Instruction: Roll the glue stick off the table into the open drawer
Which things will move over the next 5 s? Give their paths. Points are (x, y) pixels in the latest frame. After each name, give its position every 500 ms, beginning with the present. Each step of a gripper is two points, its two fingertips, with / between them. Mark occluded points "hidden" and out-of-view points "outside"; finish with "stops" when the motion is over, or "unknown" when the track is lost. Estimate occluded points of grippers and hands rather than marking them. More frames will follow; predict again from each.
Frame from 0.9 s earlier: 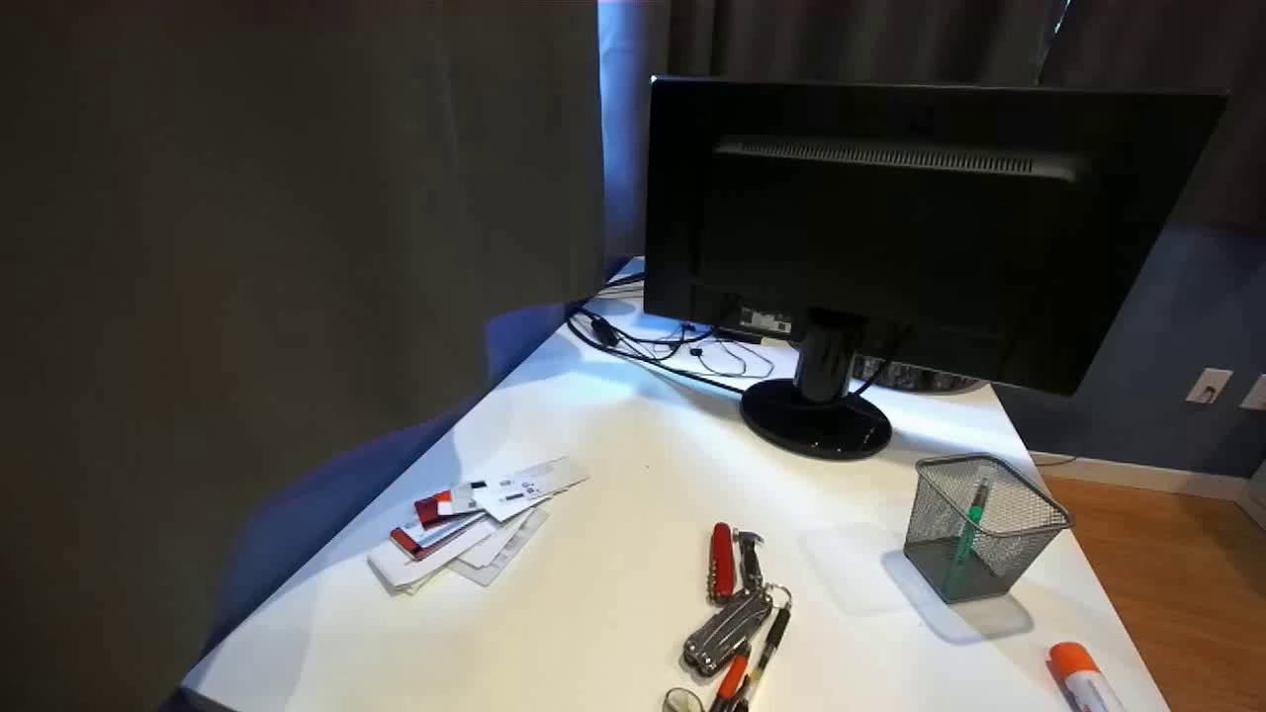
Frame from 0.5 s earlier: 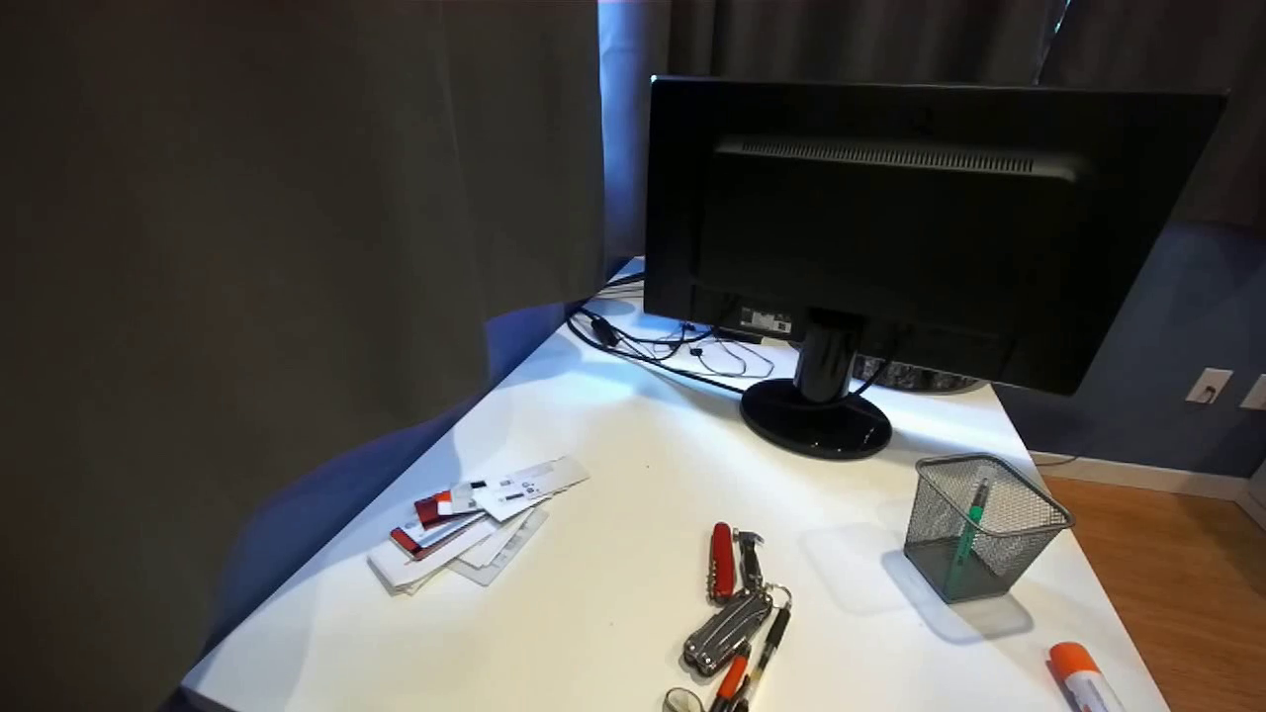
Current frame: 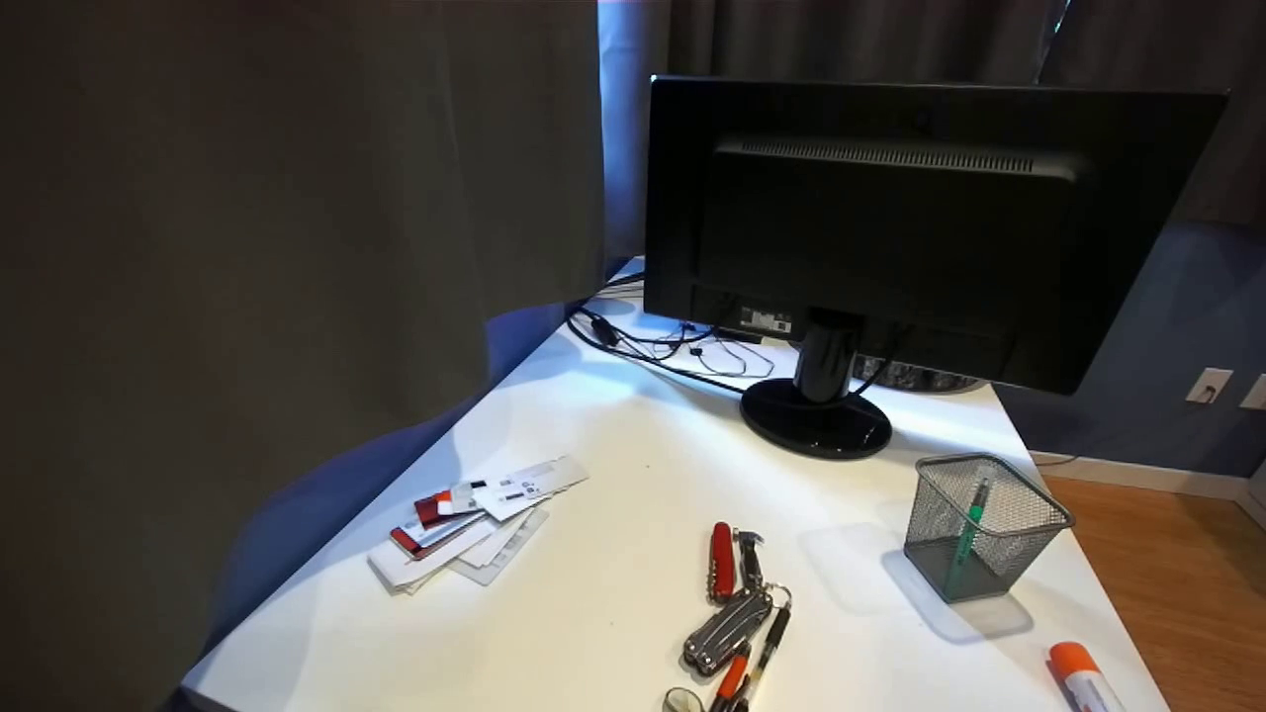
gripper: outside outside outside outside outside outside outside outside outside outside/(1241, 617) outside/(1181, 692)

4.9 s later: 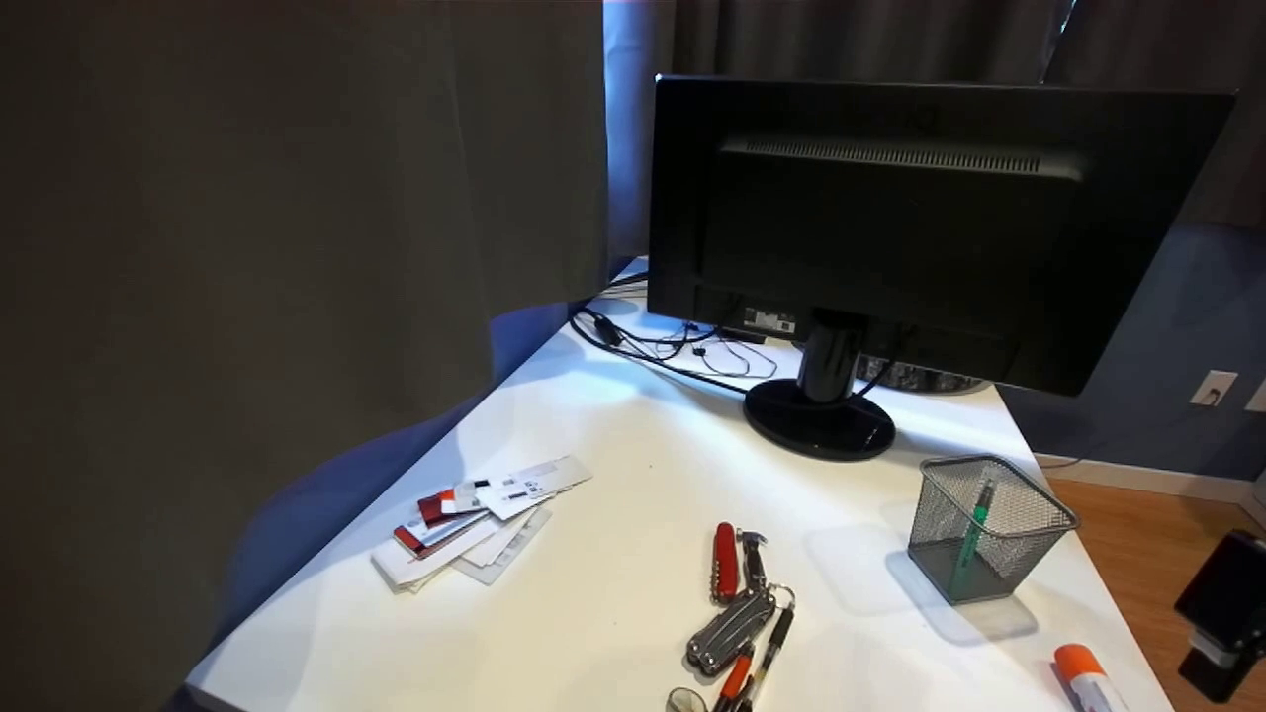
white glue stick with orange cap: (1090, 688) (1090, 688) (1090, 688) (1090, 688) (1090, 688) (1093, 690) (1112, 696) (1159, 702) hidden hidden hidden
gripper: outside/(1205, 686) (1233, 686)/(1115, 686) (1186, 672)/(1072, 677) (1178, 647)/(1063, 656) (1187, 665)/(1066, 670) (1196, 682)/(1075, 687) (1217, 689)/(1092, 693) outside outside outside/(1241, 655) outside

